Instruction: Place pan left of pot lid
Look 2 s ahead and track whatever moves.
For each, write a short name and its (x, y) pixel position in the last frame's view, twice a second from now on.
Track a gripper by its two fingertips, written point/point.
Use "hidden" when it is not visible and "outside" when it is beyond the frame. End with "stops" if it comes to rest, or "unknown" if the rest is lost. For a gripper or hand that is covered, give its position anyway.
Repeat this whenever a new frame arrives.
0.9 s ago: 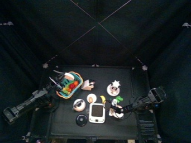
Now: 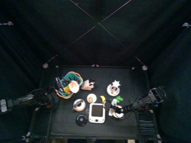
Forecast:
small pink toy frying pan: (73, 86) (71, 102) (67, 111) (67, 114) (69, 117)
robot's left gripper: (72, 82)/(73, 85) (73, 96)/(72, 99) (70, 105)/(68, 108) (70, 107)/(68, 110) (73, 111)/(71, 114)

